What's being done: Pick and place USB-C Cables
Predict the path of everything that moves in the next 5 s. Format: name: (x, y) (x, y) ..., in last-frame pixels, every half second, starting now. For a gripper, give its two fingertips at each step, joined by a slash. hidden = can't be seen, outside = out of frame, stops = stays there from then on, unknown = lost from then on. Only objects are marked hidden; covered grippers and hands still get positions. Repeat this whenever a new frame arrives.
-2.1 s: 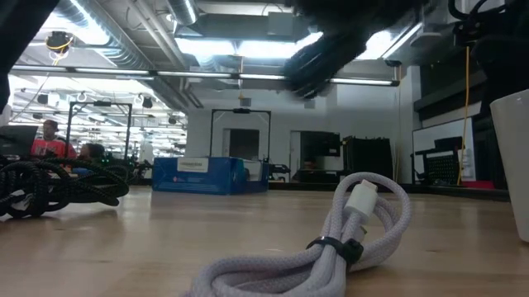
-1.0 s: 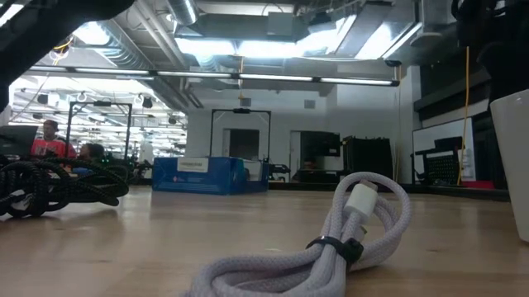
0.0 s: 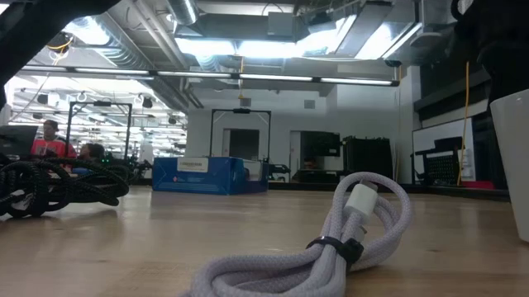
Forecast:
robot's left gripper: outside outside outside outside outside outside outside outside outside (205, 24)/(205, 24) (206, 37)/(206, 37)
robot's right gripper: (493, 111)/(502, 105) (493, 111)/(502, 105) (493, 111)/(502, 105) (493, 111)/(502, 105) (495, 111)/(504, 106) (498, 112)/(507, 107) (486, 78)/(490, 83) outside outside stops

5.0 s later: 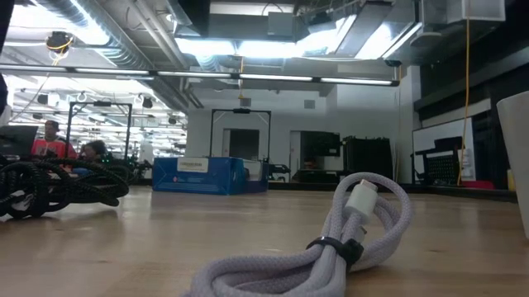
white plastic bin: (520, 161) (520, 161) (522, 158) (527, 144) (527, 144) (524, 148) (519, 154) (514, 160) (510, 165) stops
robot's left gripper: (206, 37)/(206, 37) (209, 36)/(209, 36) (212, 35)/(212, 35) (213, 35)/(213, 35) (213, 35)/(213, 35) (217, 34)/(217, 34) (222, 32)/(222, 32) (222, 33)/(222, 33) (219, 34)/(219, 34) (148, 84)/(147, 84) (143, 115)/(139, 113)
robot's right gripper: outside outside outside outside outside outside (527, 111)/(527, 111) outside (413, 26)/(414, 26) (451, 101)/(452, 101) (406, 87)/(406, 87)

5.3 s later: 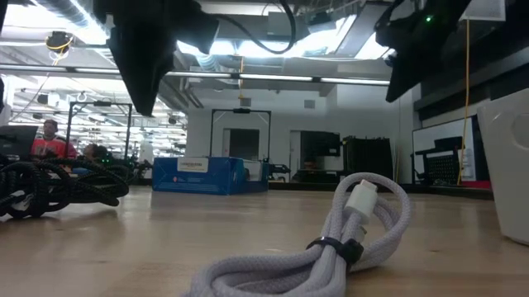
black braided USB-C cable: (46, 187) (46, 187) (40, 189) (95, 155) (269, 29) (351, 12) (331, 21) (312, 116) (324, 183) (333, 194) (334, 195)
robot's left gripper: (150, 115)/(147, 114) (123, 132)/(118, 125) (74, 197)/(54, 206) (127, 169)/(126, 170) outside outside outside (368, 101)/(368, 100) (361, 126)/(364, 123) (370, 80)/(390, 55) (336, 78)/(376, 47)
robot's right gripper: (388, 97)/(388, 97) (391, 110)/(391, 110) (408, 131)/(408, 131) (398, 120)/(398, 120) (437, 117)/(437, 117) (447, 76)/(448, 76) (421, 53)/(421, 53) (422, 55)/(422, 56) (425, 56)/(425, 56) (427, 56)/(427, 56) (458, 73)/(458, 73)

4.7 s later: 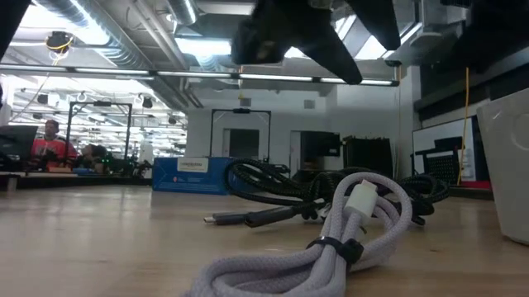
white braided USB-C cable: (318, 249) (318, 249) (320, 250) (296, 250) hidden hidden hidden hidden hidden hidden hidden
robot's left gripper: (362, 76)/(393, 47) (288, 121)/(328, 99) (304, 187)/(350, 173) outside outside outside outside outside (254, 39)/(251, 26) (142, 19)/(126, 5) (80, 72)/(61, 60)
robot's right gripper: (440, 64)/(440, 64) (463, 72)/(463, 73) (469, 76)/(469, 76) (471, 78)/(471, 79) (474, 82)/(474, 83) (488, 93)/(487, 94) (489, 93)/(489, 93) (484, 90)/(484, 90) (385, 17)/(385, 17) (325, 11)/(325, 12) outside

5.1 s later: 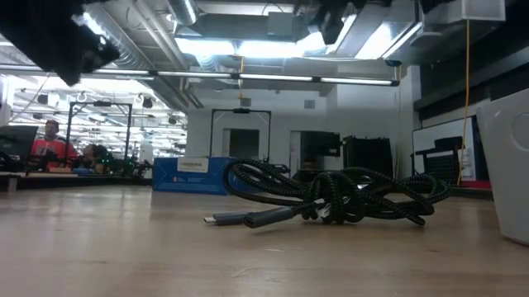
black braided USB-C cable: (334, 195) (334, 195) (334, 195) (334, 195) (334, 195) (334, 195) (334, 195) (334, 195) (334, 195) (335, 196) (347, 188)
robot's left gripper: (77, 81)/(57, 70) (124, 89)/(111, 81) (119, 89)/(103, 84) (130, 105)/(118, 102) (143, 108)/(134, 106) (151, 69)/(146, 63) (138, 49)/(132, 41) (135, 67)/(128, 61) stops
robot's right gripper: outside (276, 22)/(276, 23) (280, 44)/(280, 45) (266, 54)/(266, 54) (259, 54)/(259, 55) (281, 77)/(281, 78) (257, 99)/(257, 100) (304, 111)/(304, 111) (326, 76)/(323, 86) (336, 107)/(328, 128) (339, 208)/(336, 219)

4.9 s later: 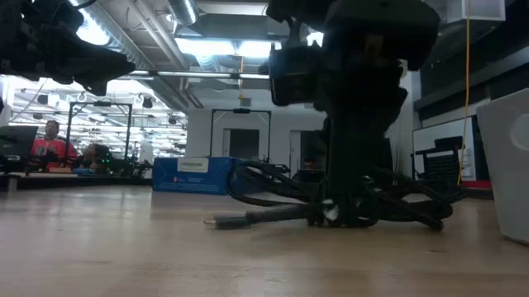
black braided USB-C cable: (341, 199) (372, 144) (402, 89) (450, 23) (496, 33) (524, 40) hidden hidden hidden hidden hidden
robot's right gripper: (336, 191)/(333, 203) (316, 221)/(317, 225) (333, 138)/(332, 142) (475, 8)/(472, 16) outside outside outside outside outside outside outside

